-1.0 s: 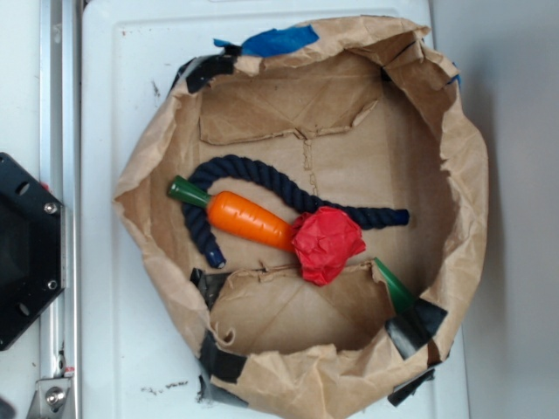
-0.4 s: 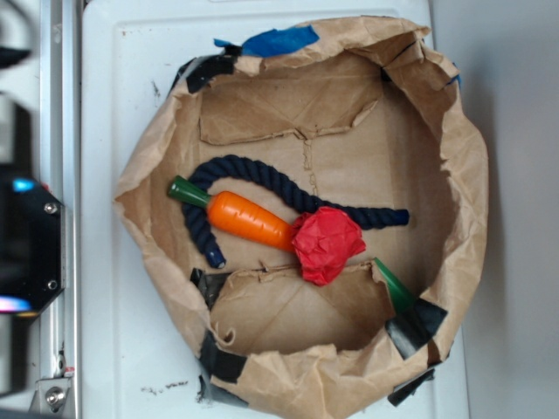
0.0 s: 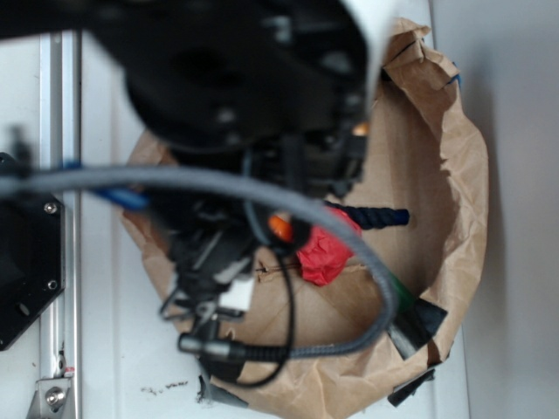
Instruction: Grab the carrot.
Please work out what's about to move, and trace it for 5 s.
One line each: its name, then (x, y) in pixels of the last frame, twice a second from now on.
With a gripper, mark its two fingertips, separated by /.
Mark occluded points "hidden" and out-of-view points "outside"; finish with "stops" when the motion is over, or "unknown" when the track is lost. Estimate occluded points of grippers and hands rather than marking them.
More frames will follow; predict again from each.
orange toy carrot: (239, 216) (239, 216) (239, 216) (239, 216) (239, 216) (239, 216) (239, 221) (239, 232) (238, 244) (252, 222) (265, 201)
red crumpled paper ball: (327, 244) (327, 244) (327, 244) (327, 244) (327, 244) (327, 244) (327, 245) (327, 246) (328, 248) (369, 250) (410, 251)
black robot gripper: (255, 157)/(229, 244) (272, 154)/(245, 240) (279, 161)/(255, 240) (283, 172)/(265, 244) (259, 183)/(243, 248) (238, 188)/(223, 251) (225, 195)/(213, 254) (224, 208)/(215, 258) (224, 221)/(218, 261) (229, 201)/(227, 245) (234, 182)/(236, 229)

